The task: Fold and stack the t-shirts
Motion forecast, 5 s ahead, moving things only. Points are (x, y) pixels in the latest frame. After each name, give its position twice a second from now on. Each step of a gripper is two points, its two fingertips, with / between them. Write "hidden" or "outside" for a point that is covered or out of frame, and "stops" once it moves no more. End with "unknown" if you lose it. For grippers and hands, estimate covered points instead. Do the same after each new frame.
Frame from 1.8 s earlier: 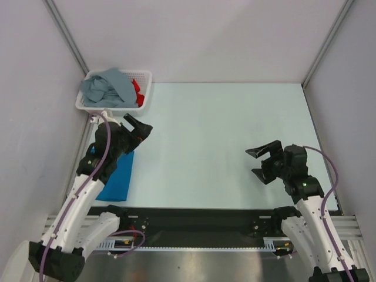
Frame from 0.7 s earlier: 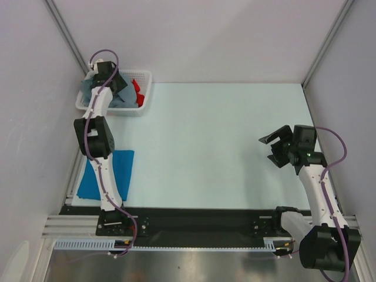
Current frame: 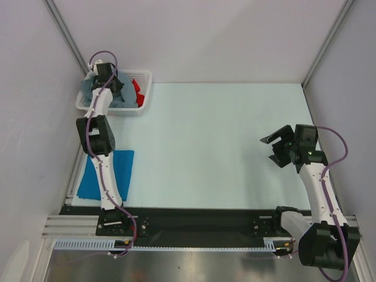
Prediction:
grey-blue t-shirt: (109, 90) (131, 83) (153, 77) (165, 124) (169, 150) (177, 159) (187, 156) (198, 152) (245, 150) (251, 137) (223, 130)
robot's left gripper: (119, 87)/(119, 87) (141, 61)/(141, 61) outside (156, 54)/(156, 54) (175, 99)/(175, 99) (169, 101)/(169, 101) (163, 101)/(163, 101) (158, 121)/(158, 121) (174, 148)/(174, 148) (193, 145)/(193, 145) (172, 132)/(172, 132)
robot's right gripper: (262, 140)/(270, 156) (253, 141)/(263, 155) (248, 144)/(257, 157) (231, 144)/(242, 148) (200, 196)/(211, 187) (184, 188)/(200, 177) (177, 173)/(177, 173) (240, 130)/(240, 130) (314, 96)/(314, 96) (295, 64)/(295, 64) (242, 68)/(242, 68)

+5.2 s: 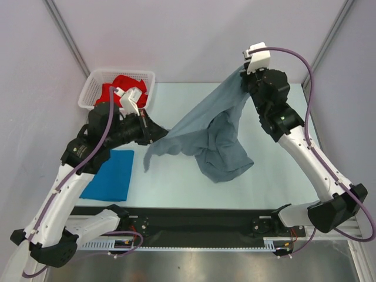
grey-blue t-shirt: (210, 134) (238, 115) (237, 128) (215, 136) (205, 138) (206, 138) (206, 138) (206, 138) (206, 138) (203, 142) (202, 143)
robot's left gripper: (167, 131)/(167, 131) (154, 122)/(154, 122) (156, 126)/(156, 126) (161, 136)/(161, 136) (143, 133)/(158, 127) (145, 157)/(155, 154) (156, 168)/(167, 166) (157, 170)/(167, 168) (167, 169)/(167, 169) (166, 170)/(180, 168) (156, 198)/(165, 195)
robot's right gripper: (247, 67)/(247, 67) (305, 35)/(305, 35) (305, 21)/(305, 21) (226, 68)/(227, 67) (237, 74)/(250, 74) (247, 169)/(255, 174) (251, 175)/(256, 180) stops

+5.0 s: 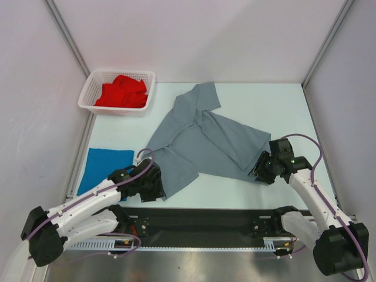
grey-blue t-shirt: (202, 143) (202, 143) (202, 143) (202, 143) (204, 141) (204, 141) (204, 140) (207, 127) (212, 107) (211, 94) (199, 93)
robot's left gripper: (156, 198)/(165, 196) (159, 196)/(164, 195) (159, 195)/(166, 193) (164, 193)/(164, 193) (157, 173)/(157, 173) (160, 174)/(160, 174) (159, 171)/(159, 171) (153, 121)/(153, 121) (126, 31)/(126, 31) (107, 7)/(107, 7) outside
robot's right gripper: (249, 175)/(256, 179) (249, 175)/(256, 180) (249, 175)/(256, 179) (250, 176)/(258, 182) (262, 179)/(265, 181) (264, 182)/(268, 188) (265, 180)/(265, 181) (279, 144)/(279, 144) (311, 85)/(311, 85) (329, 64)/(329, 64) (357, 47)/(357, 47)

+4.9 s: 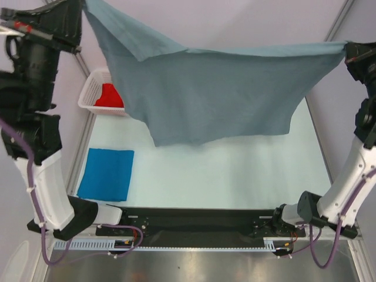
grey-blue t-shirt: (203, 82) (185, 134) (207, 157) (230, 158) (230, 141) (231, 143) (232, 150) (233, 153) stops
robot's left gripper: outside outside (98, 9)/(98, 9) (183, 79)/(183, 79) (183, 62)/(183, 62) (188, 78)/(188, 78) (188, 98)/(188, 98) (193, 114)/(193, 114) (192, 124)/(192, 124) (191, 129)/(191, 129) (191, 132)/(191, 132)
robot's right gripper: (351, 44)/(351, 44) outside (325, 76)/(325, 76) (294, 109)/(294, 109) (296, 92)/(296, 92) (295, 96)/(295, 96) (303, 99)/(303, 99) (302, 104)/(302, 104) (301, 108)/(301, 108) (302, 117)/(302, 117) (303, 120)/(303, 120)

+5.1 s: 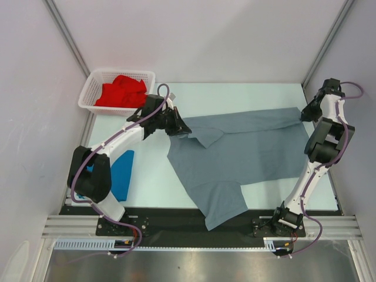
robot's left gripper: (191, 132)/(191, 132) (176, 133)/(188, 132) (172, 120)/(182, 120) (170, 116)/(179, 116) (169, 119)/(177, 118) (167, 121)/(175, 120) (169, 121)/(171, 121) (168, 118)/(168, 118) (159, 113)/(169, 112) (176, 139)/(186, 140) (180, 155)/(189, 155)
robot's right gripper: (303, 120)/(303, 121) (292, 116)/(304, 123) (289, 110)/(298, 116) (294, 106)/(299, 112) (292, 105)/(296, 110) (292, 105)/(296, 110) (293, 106)/(295, 108) (293, 104)/(293, 104) (284, 93)/(291, 101) (227, 121)/(230, 123) (211, 150)/(212, 150)

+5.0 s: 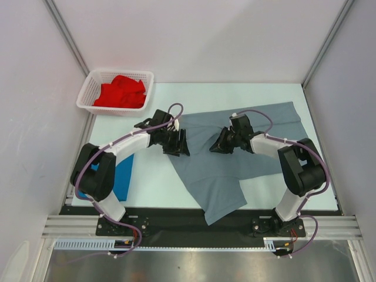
robot's left gripper: (180, 155)/(189, 155) (179, 154)/(188, 153) (181, 149)/(189, 147) (182, 150)/(189, 148) (182, 150)/(190, 148) (186, 151)/(188, 150) (185, 148)/(185, 148) (185, 148)/(185, 148) (180, 143)/(186, 141) (188, 152)/(196, 149) (187, 154)/(195, 151)
robot's right gripper: (210, 149)/(211, 150) (207, 148)/(208, 149) (205, 143)/(206, 144) (205, 140)/(206, 142) (207, 142)/(207, 142) (209, 144)/(209, 144) (217, 140)/(217, 140) (224, 143)/(224, 143) (227, 147)/(233, 149) (225, 144)/(230, 146) (225, 145)/(229, 146)

